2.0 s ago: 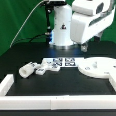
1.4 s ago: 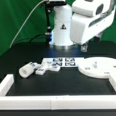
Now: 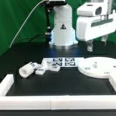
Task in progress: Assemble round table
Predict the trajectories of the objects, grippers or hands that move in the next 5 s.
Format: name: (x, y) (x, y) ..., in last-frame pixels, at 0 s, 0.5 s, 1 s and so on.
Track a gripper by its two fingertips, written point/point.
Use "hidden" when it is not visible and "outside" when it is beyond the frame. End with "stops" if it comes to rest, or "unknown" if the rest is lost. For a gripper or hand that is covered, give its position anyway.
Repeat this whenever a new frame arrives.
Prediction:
white round tabletop: (103, 68) (103, 68) (103, 68) (103, 68) (102, 68) (94, 64) (90, 62) (83, 72) (80, 77) (83, 85) (84, 85)
gripper: (92, 50)/(102, 46) (95, 52)/(105, 49) (98, 62)/(107, 58) (98, 68)/(107, 64) (100, 68)/(105, 65) (89, 61)/(94, 58) (88, 61)/(92, 58) (81, 70)/(86, 66) (79, 74)/(84, 69) (81, 86)/(86, 80) (80, 86)/(85, 80)

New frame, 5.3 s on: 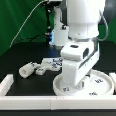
gripper: (81, 86)/(86, 80) (80, 88)/(87, 80) (70, 72)/(81, 64) (68, 71)/(79, 63) (47, 64)/(62, 59) (43, 63)/(61, 60) (27, 61)/(46, 61) (20, 62)/(37, 63) (16, 63)/(32, 65) (16, 63)/(31, 64) (18, 64)/(32, 65)

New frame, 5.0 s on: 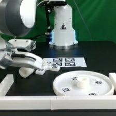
white cylindrical table leg: (28, 70) (28, 70) (28, 70) (28, 70) (33, 58) (33, 58) (43, 53) (60, 49) (76, 55) (82, 60) (84, 64)
gripper: (18, 64)/(32, 65) (16, 67)/(30, 69) (19, 70)/(33, 72) (21, 70)/(31, 72) (25, 61)/(34, 61) (27, 58)/(37, 58) (45, 47)/(57, 47) (48, 48)/(60, 48) (72, 50)/(86, 50) (76, 56)/(89, 56) (78, 59)/(91, 59)

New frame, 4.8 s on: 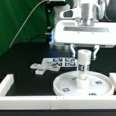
white cylindrical table leg: (84, 63) (84, 65) (84, 67) (83, 68) (82, 69) (81, 69) (81, 69) (82, 69) (84, 69) (83, 70) (83, 70)
gripper: (78, 58)/(91, 59) (77, 59)/(90, 60) (79, 61)/(92, 62) (77, 64)/(90, 65) (77, 65)/(90, 65) (73, 60)/(93, 59) (73, 62)/(93, 61) (76, 62)/(89, 62) (78, 62)/(90, 64) (80, 62)/(84, 65) (78, 61)/(89, 65)

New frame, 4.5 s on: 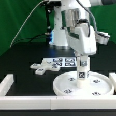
gripper: (80, 62)/(84, 65) (78, 61)/(89, 65) (75, 62)/(93, 64) (75, 64)/(92, 64) (77, 63)/(89, 64) (81, 63)/(85, 66) (82, 62)/(87, 67) (78, 63)/(94, 65) (74, 66)/(94, 65) (77, 65)/(90, 65) (78, 65)/(87, 67)

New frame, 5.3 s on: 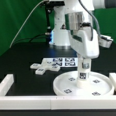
gripper: (82, 64)/(86, 67) (79, 63)/(88, 68) (79, 64)/(96, 67) (76, 65)/(97, 65) (76, 66)/(95, 65) (78, 66)/(90, 65) (78, 66)/(91, 67) (77, 66)/(87, 68) (82, 65)/(84, 68) (84, 65)/(83, 68) (79, 66)/(90, 69)

